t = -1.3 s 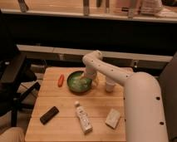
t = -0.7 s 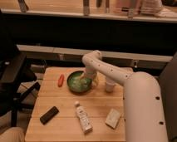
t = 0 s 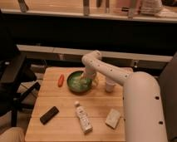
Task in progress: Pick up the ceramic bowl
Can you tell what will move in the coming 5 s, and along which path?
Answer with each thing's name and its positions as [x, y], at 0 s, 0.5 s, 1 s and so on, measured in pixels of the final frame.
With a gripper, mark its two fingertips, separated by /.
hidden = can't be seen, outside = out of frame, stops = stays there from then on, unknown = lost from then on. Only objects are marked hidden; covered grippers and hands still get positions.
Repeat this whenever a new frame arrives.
green ceramic bowl: [80, 82] [80, 82] [80, 82] [80, 82] [80, 82] [80, 82] [79, 81] [78, 80] [79, 79] [79, 79] [80, 78]
robot's right gripper: [96, 86]/[81, 82] [96, 86]/[81, 82] [96, 86]/[81, 82] [96, 86]/[81, 82] [96, 86]/[81, 82] [94, 85]/[83, 83] [90, 84]/[88, 84] [91, 81]/[89, 81] [91, 79]/[89, 79] [92, 77]/[90, 77] [91, 76]/[90, 76]

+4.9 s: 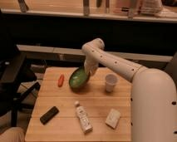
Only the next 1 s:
green ceramic bowl: [80, 78] [80, 76] [80, 75]

